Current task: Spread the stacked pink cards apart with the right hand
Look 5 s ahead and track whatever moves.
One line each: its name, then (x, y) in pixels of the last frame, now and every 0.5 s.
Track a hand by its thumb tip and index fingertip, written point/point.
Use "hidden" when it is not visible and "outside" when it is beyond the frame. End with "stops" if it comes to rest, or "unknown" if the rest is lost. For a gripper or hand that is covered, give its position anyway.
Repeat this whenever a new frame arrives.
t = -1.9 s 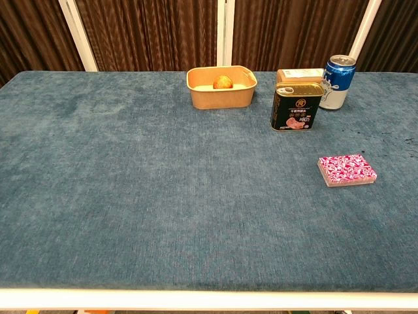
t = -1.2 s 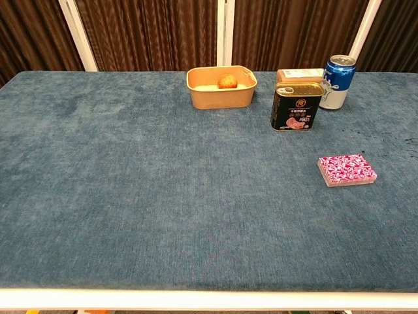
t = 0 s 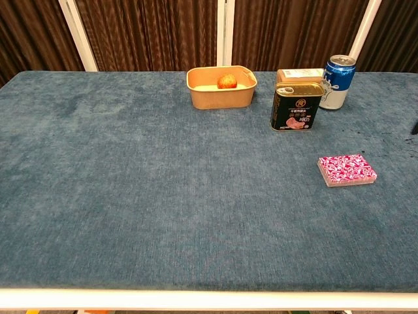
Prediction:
pink patterned playing cards: (347, 168) (347, 168) (347, 168) (347, 168) (347, 168) (347, 168) (346, 167) (345, 165) (315, 159) (270, 167) (259, 175)
right robot hand: outside (385, 175)/(356, 132) (364, 174)/(338, 137) (357, 184)/(332, 148) (355, 185)/(330, 151) (353, 185)/(330, 154) (351, 183)/(330, 154) (351, 179)/(331, 152) (323, 174)/(301, 146) (277, 183)/(258, 156) (266, 190)/(239, 154)

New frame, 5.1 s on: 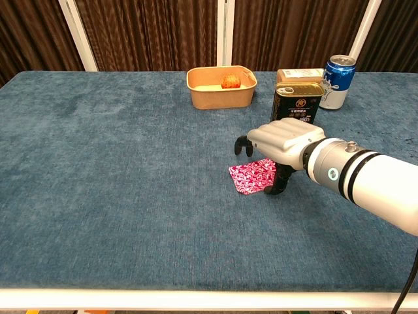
pink patterned playing cards: hidden (345, 171) (345, 171) (345, 171) (345, 171) (346, 171) (344, 166) (327, 151) (301, 143) (292, 143) (291, 148)
right robot hand: (266, 190)/(237, 153) (312, 167)/(279, 126) (345, 180)/(315, 143) (356, 186)/(330, 153) (353, 188)/(330, 158) (351, 185)/(331, 158) (349, 180)/(330, 153) (334, 165)/(314, 138) (307, 156)/(291, 131) (297, 154)/(282, 130) (299, 155)/(282, 131)

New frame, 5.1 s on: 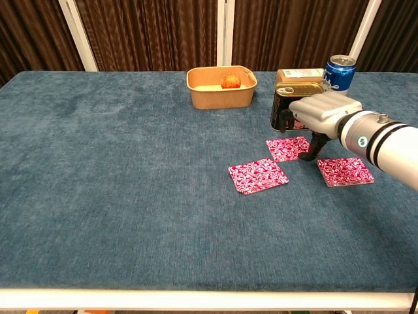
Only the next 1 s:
right robot hand: (300, 156)/(282, 132) (324, 145)/(300, 111) outside

